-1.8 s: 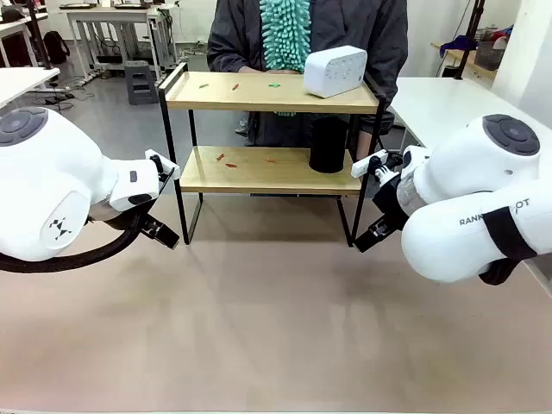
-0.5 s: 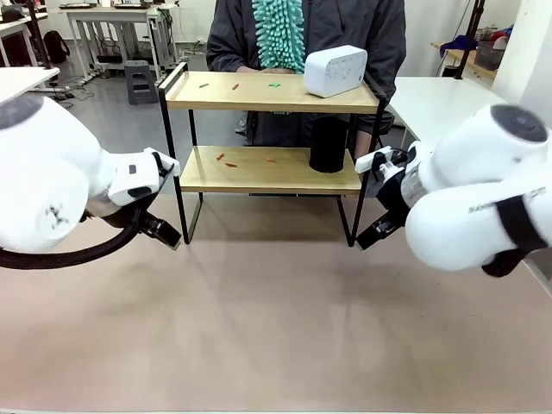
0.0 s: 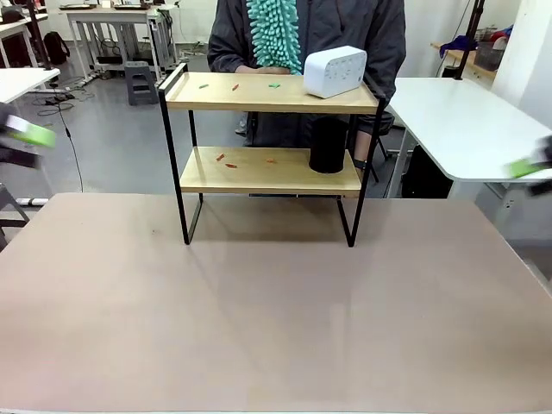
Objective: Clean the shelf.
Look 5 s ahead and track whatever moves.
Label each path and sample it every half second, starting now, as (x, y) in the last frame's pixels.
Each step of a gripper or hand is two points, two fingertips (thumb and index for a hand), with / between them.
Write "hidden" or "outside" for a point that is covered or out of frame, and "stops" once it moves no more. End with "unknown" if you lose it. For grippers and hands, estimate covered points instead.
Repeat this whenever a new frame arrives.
turquoise microfiber duster: (273, 31) (206, 29) (148, 65) (125, 91) (124, 92) (124, 91) (124, 90) (124, 89) (103, 97) (78, 108) (54, 141)
hand on the left: (273, 68)/(289, 72) (223, 63)/(233, 69) (185, 63)/(187, 77) (169, 66)/(169, 84) (167, 66)/(167, 84) (167, 66)/(167, 84) (166, 66)/(167, 84) (166, 66)/(167, 84) (184, 104)/(184, 121) (206, 151)/(204, 167) (219, 179)/(216, 195)
hand on the right: (350, 181)/(347, 197) (349, 181)/(345, 196) (347, 179)/(344, 195) (346, 178)/(344, 194) (346, 177)/(344, 193) (346, 177)/(344, 193) (346, 177)/(344, 192) (345, 177)/(344, 192) (341, 164)/(343, 179) (336, 148)/(342, 163) (326, 132)/(344, 148)
robot's left gripper: (37, 143)/(31, 165) outside outside outside outside/(9, 91) (88, 70)/(93, 119) (107, 82)/(109, 118) (111, 87)/(113, 107) (113, 94)/(114, 101) (75, 91)/(76, 98) outside
robot's right gripper: (526, 196)/(507, 174) outside outside outside stops

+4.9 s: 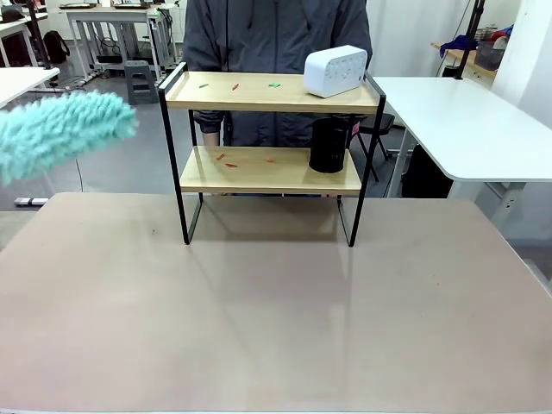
turquoise microfiber duster: (55, 138) (51, 151) (47, 164) (45, 172) (53, 194) (74, 249) (111, 243) (147, 205) (143, 192) (161, 173) (181, 165)
black cylindrical cup: (328, 145) (328, 145) (328, 146) (317, 119) (297, 68) (289, 45) (291, 26) (302, 14) (321, 9) (327, 7) (330, 8)
hand on the left: (219, 179)/(216, 195) (217, 180)/(216, 195) (216, 180)/(216, 196) (215, 180)/(216, 196) (214, 180)/(216, 195) (213, 179)/(213, 194) (213, 177)/(213, 192) (218, 176)/(217, 191) (233, 176)/(234, 191) (240, 179)/(242, 195) (243, 179)/(245, 195)
hand on the right: (328, 131)/(343, 148) (319, 136)/(345, 146) (311, 142)/(347, 144) (299, 119)/(332, 116) (286, 70)/(305, 66) (278, 48)/(298, 42) (279, 30)/(300, 22) (291, 16)/(312, 8) (313, 11)/(332, 3) (319, 9)/(338, 1) (322, 9)/(341, 1)
robot's left gripper: outside outside outside outside outside outside (4, 265)/(4, 264) (100, 242)/(97, 243) (101, 226)/(97, 227) (140, 204)/(135, 205) (171, 198)/(165, 199)

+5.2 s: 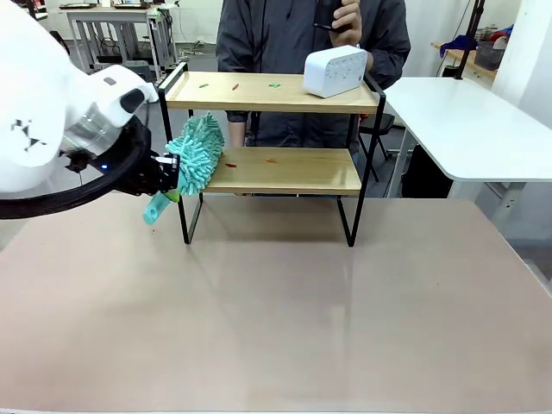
turquoise microfiber duster: (188, 165) (218, 167) (248, 170) (276, 199) (236, 243) (118, 146) (24, 73) (22, 92) (21, 102) (21, 104) (23, 86)
black cylindrical cup: (330, 8) (331, 7) (331, 7) (330, 7) (329, 7) (325, 10) (322, 27) (319, 103) (320, 140) stops
red paper scrap: (231, 165) (253, 169) (275, 173) hidden hidden hidden (318, 264) stops
short orange paper scrap: (271, 160) (275, 162) (279, 163) hidden (374, 271) stops
hand on the left: (244, 179)/(246, 195) (244, 179)/(246, 195) (244, 179)/(246, 195) (244, 179)/(246, 195) (243, 179)/(246, 195) (243, 179)/(245, 195) (242, 179)/(244, 195) (240, 179)/(243, 195) (238, 179)/(241, 195) (232, 179)/(235, 195) (226, 179)/(229, 195)
hand on the right: (323, 9)/(342, 1) (323, 8)/(342, 1) (323, 8)/(342, 1) (323, 8)/(341, 1) (320, 8)/(338, 1) (316, 12)/(334, 4) (311, 29)/(331, 22) (303, 100)/(335, 96) (301, 124)/(341, 125) (317, 74)/(347, 89) (310, 32)/(328, 42)
robot's left gripper: (180, 200)/(174, 201) (202, 198)/(196, 198) (237, 206)/(232, 206) (236, 236)/(232, 235) (147, 263)/(148, 261) outside outside outside outside stops

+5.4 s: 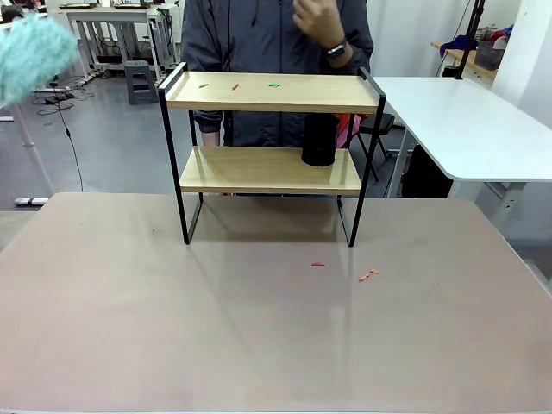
turquoise microfiber duster: (26, 60) (107, 28) (164, 45) (159, 47) (183, 61) (219, 71) (257, 83) (245, 76) (171, 33) (45, 24) (45, 50)
thin green paper scrap: (204, 85) (204, 85) (204, 85) (204, 85) hidden hidden hidden hidden (329, 297) stops
red paper scrap: (235, 86) (235, 86) (235, 86) (235, 86) (235, 86) (235, 86) hidden hidden (344, 292) stops
folded green paper scrap: (274, 85) (274, 85) (274, 85) (274, 85) (274, 85) (274, 85) hidden (339, 224) (352, 278) stops
hand on the left: (220, 179)/(224, 195) (214, 179)/(218, 195) (213, 179)/(216, 194) (215, 179)/(218, 194) (233, 179)/(235, 195) (250, 179)/(252, 195) (260, 179)/(262, 195) (262, 179)/(264, 195) (262, 179)/(264, 195) (258, 179)/(261, 195) (257, 179)/(259, 195)
hand on the right: (293, 3)/(300, 0) (276, 4)/(282, 0) (272, 5)/(277, 0) (275, 5)/(279, 0) (303, 5)/(308, 0) (326, 5)/(332, 0) (339, 7)/(344, 0) (340, 8)/(346, 0) (338, 7)/(345, 0) (329, 8)/(336, 6) (318, 18)/(333, 33)
robot's left gripper: outside (121, 56)/(116, 61) (140, 69)/(135, 74) (148, 79)/(142, 82) (175, 89)/(169, 91) (203, 97)/(198, 100) (245, 106)/(240, 109) (144, 101)/(145, 107) (65, 27)/(69, 36) outside (19, 128)/(19, 133)

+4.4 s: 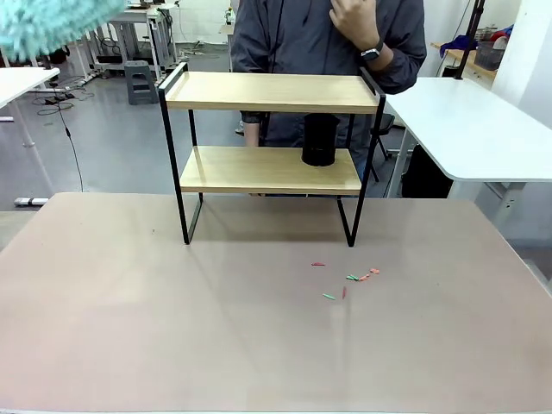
turquoise microfiber duster: (45, 19) (45, 45) (45, 71) (47, 74) (30, 10) (172, 112) (163, 91) (234, 173) (255, 167) (258, 165) (260, 164)
white rounded box: hidden hidden (323, 51) (322, 70) stops
hand on the right: (331, 6)/(337, 0) (320, 16)/(333, 28) (309, 26)/(329, 55) (294, 47)/(331, 64) (365, 85)/(373, 97) (365, 179)/(366, 196) (359, 179)/(358, 196) outside outside outside outside
robot's left gripper: outside (28, 137)/(28, 142) (1, 111)/(1, 116) (4, 114)/(4, 120) outside (33, 142)/(39, 148) (30, 136)/(37, 142) (107, 186)/(112, 191) (114, 168)/(119, 173) stops
robot's right gripper: outside outside outside outside outside (508, 94)/(519, 38) (477, 106)/(483, 53) (357, 132)/(358, 77) (375, 193)/(394, 140) (378, 195)/(386, 175) (382, 193)/(385, 188)

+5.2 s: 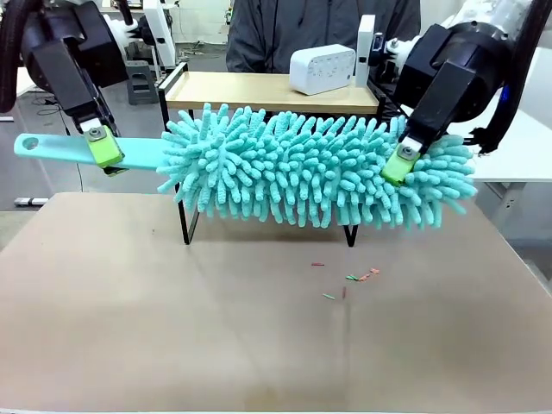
turquoise microfiber duster: (261, 164) (264, 164) (332, 141) (479, 49) (515, 87) (501, 113) (487, 138) (487, 138) (463, 88) (420, 64) (373, 48)
hand on the left: outside outside (257, 179)/(261, 195) (257, 179)/(261, 195) (257, 179)/(261, 195) (258, 179)/(262, 195) (259, 179)/(263, 195) (258, 179)/(262, 195) (256, 179)/(260, 195) (248, 180)/(253, 195) (239, 180)/(244, 195)
hand on the right: outside outside outside (361, 180)/(361, 197) (369, 173)/(367, 189) (408, 139)/(399, 153) (447, 105)/(431, 117) (445, 105)/(431, 117) (419, 96)/(413, 112) (387, 85)/(383, 100) (355, 75)/(350, 88)
robot's left gripper: (113, 165)/(119, 171) (94, 136)/(130, 176) (32, 30)/(81, 88) outside (25, 15)/(53, 71) (3, 8)/(34, 66) (4, 8)/(35, 66) (4, 8)/(35, 66) (1, 0)/(35, 61) (124, 72)/(137, 126) (137, 87)/(145, 139)
robot's right gripper: (383, 192)/(384, 189) (383, 194)/(386, 186) (414, 168)/(419, 159) outside (541, 139)/(542, 129) (502, 173)/(501, 165) (509, 164)/(509, 155) (514, 179)/(515, 137) (506, 173)/(509, 129) (440, 150)/(451, 91) (444, 150)/(455, 92)

